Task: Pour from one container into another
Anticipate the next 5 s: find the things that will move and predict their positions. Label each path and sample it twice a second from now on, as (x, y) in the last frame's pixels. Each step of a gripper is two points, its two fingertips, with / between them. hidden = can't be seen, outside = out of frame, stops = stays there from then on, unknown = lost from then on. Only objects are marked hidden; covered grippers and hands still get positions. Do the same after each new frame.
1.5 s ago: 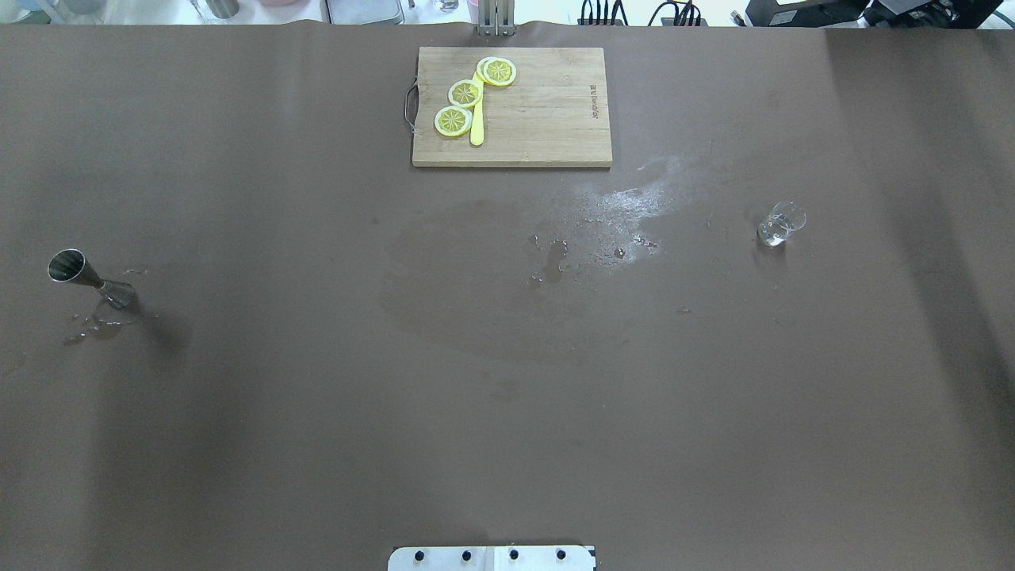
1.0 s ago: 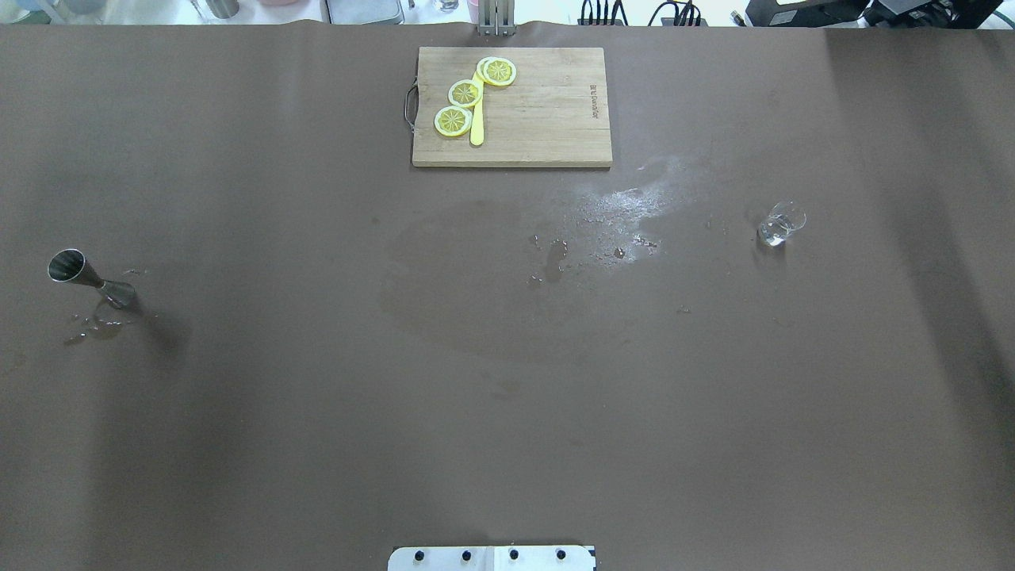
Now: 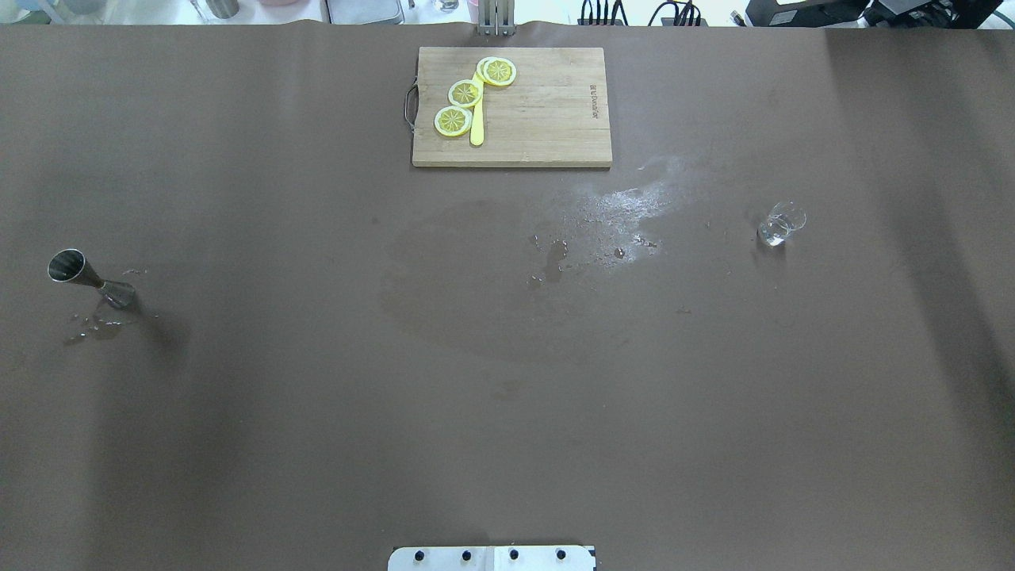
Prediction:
robot's right gripper: outside outside outside outside outside outside outside outside outside (1004, 153)/outside (941, 171)/(974, 134)

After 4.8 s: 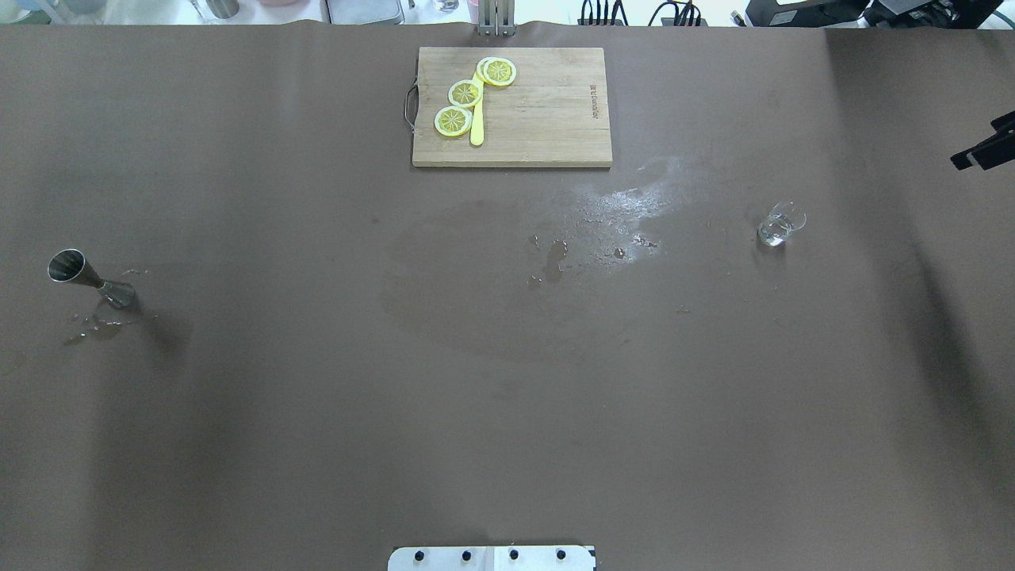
robot's right gripper: (959, 163)/(996, 130) (917, 186)/(941, 145) (889, 211)/(901, 164) (868, 221)/(872, 171) (856, 226)/(858, 175) (836, 226)/(836, 175) (817, 234)/(815, 183) (799, 237)/(798, 187) (788, 238)/(787, 188) (780, 240)/(779, 193) (777, 237)/(777, 194)

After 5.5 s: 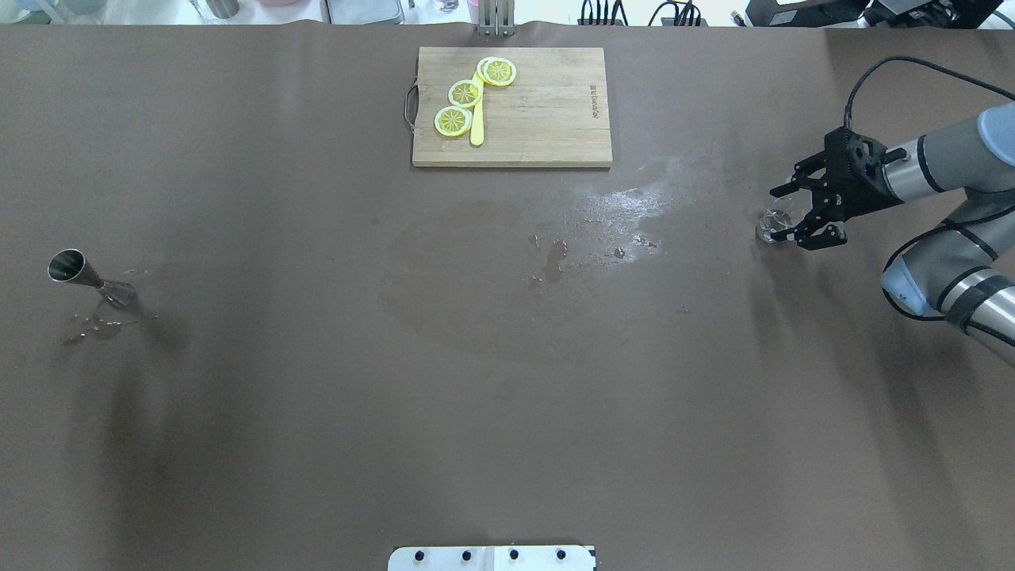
steel double-cone jigger: (92, 279) (92, 279) (92, 279) (92, 279) (92, 279) (92, 279) (92, 279) (92, 279) (95, 272) (99, 264) (112, 254)
small clear glass measuring cup: (780, 225) (780, 225) (779, 221) (778, 214) (782, 187) (771, 155) (754, 137) stops
robot's left gripper: outside outside outside outside/(48, 313) (34, 322)/(97, 331) (31, 322)/(95, 321) (49, 315)/(107, 310) (52, 300)/(108, 293) (68, 284)/(118, 276) (97, 267)/(112, 264) (115, 243)/(130, 240)
robot's right gripper: (772, 238)/(772, 198) (769, 241)/(768, 204) (769, 241)/(768, 210) (767, 235)/(767, 209) (771, 207)/(771, 181) (758, 176)/(760, 149) (742, 158)/(744, 130) stops

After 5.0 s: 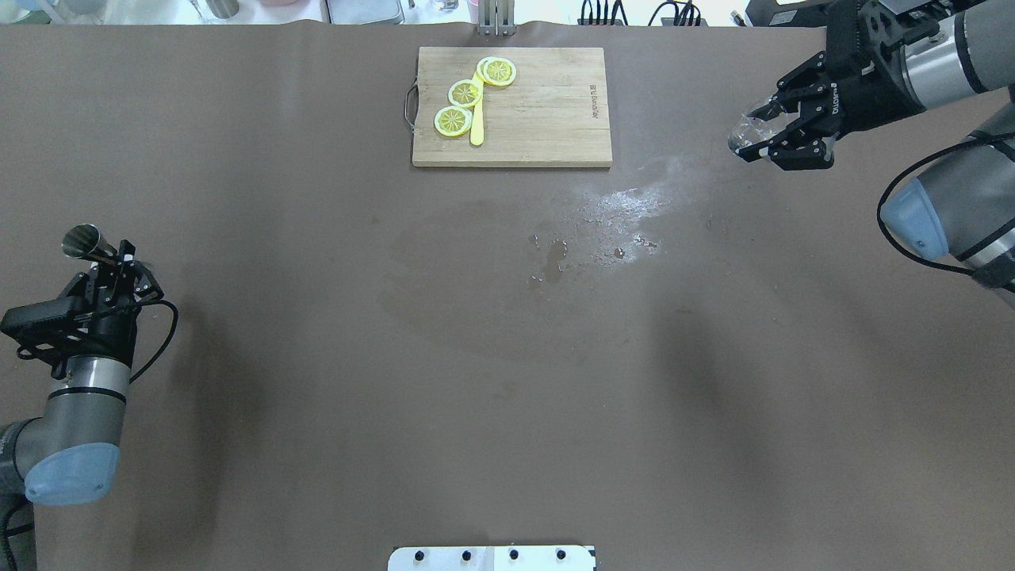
steel double-cone jigger: (103, 257) (215, 216) (328, 171) (440, 91) (528, 43) (564, 71) (582, 90) (589, 104) (586, 111) (578, 116) (566, 121)
small clear glass measuring cup: (752, 133) (746, 130) (741, 126) (741, 110) (737, 88) (717, 86) (706, 76) (695, 47) (686, 38) (676, 34) (663, 39)
robot's left gripper: (113, 246)/(128, 243) (195, 204)/(212, 203) (333, 167)/(350, 169) (429, 81)/(445, 85) (520, 55)/(537, 61) (549, 81)/(566, 88) (572, 110)/(588, 117) (577, 118)/(593, 126) (575, 126)/(592, 134) (570, 128)/(586, 135) (552, 132)/(568, 140)
robot's right gripper: (738, 155)/(742, 123) (730, 154)/(734, 122) (726, 150)/(730, 117) (724, 134)/(727, 100) (723, 117)/(724, 81) (698, 121)/(698, 84) (689, 110)/(689, 71) (678, 83)/(681, 43) (670, 77)/(672, 37) (667, 72)/(668, 31) (663, 78)/(661, 38)

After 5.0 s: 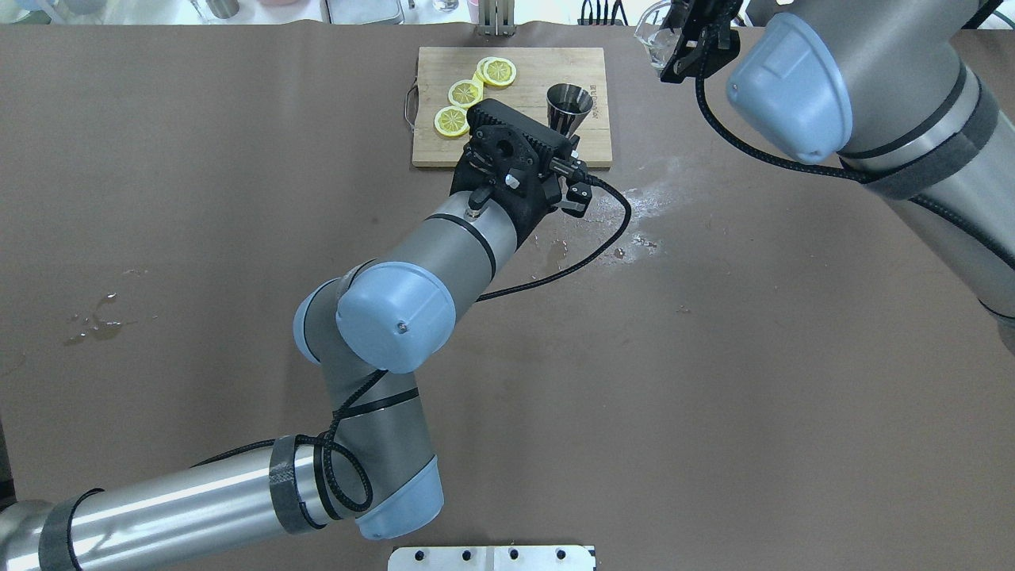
small clear glass measuring cup: (665, 38) (649, 46) (635, 55) (624, 54) hidden hidden hidden hidden hidden hidden hidden
robot's right gripper: (663, 78)/(661, 38) (654, 86)/(650, 45) (645, 98)/(638, 57) (642, 97)/(632, 56) (628, 90)/(616, 51) (640, 81)/(625, 43) (652, 91)/(634, 55) (652, 93)/(634, 58) (643, 92)/(624, 59) stops

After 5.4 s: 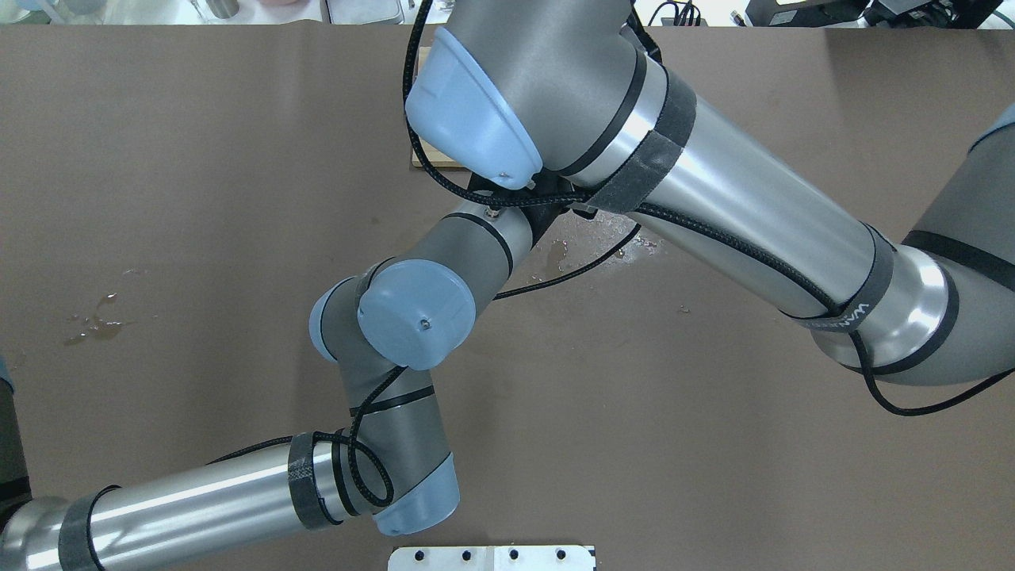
steel double-cone jigger: hidden hidden hidden (532, 95) (411, 113) (243, 170) (90, 232) (46, 245) (34, 242) (54, 241) (73, 239)
small clear glass measuring cup: hidden hidden hidden (694, 25) (713, 63) (723, 110) (739, 162) (734, 199) (704, 238) (683, 270) (663, 300)
robot's left gripper: (564, 133)/(580, 142) (563, 133)/(579, 142) (554, 118)/(571, 127) (524, 102)/(541, 110) (412, 116)/(427, 123) (241, 160)/(256, 166) (101, 225)/(115, 228) (64, 239)/(78, 239) (31, 237)/(46, 234) (40, 233)/(55, 229) (79, 229)/(93, 226)
robot's right gripper: (638, 91)/(616, 61) (628, 94)/(606, 62) (666, 66)/(645, 31) (717, 64)/(698, 24) (711, 98)/(699, 59) (718, 146)/(709, 109) (729, 190)/(720, 155) (731, 220)/(724, 188) (689, 263)/(684, 232) (664, 300)/(659, 270) (658, 320)/(652, 290)

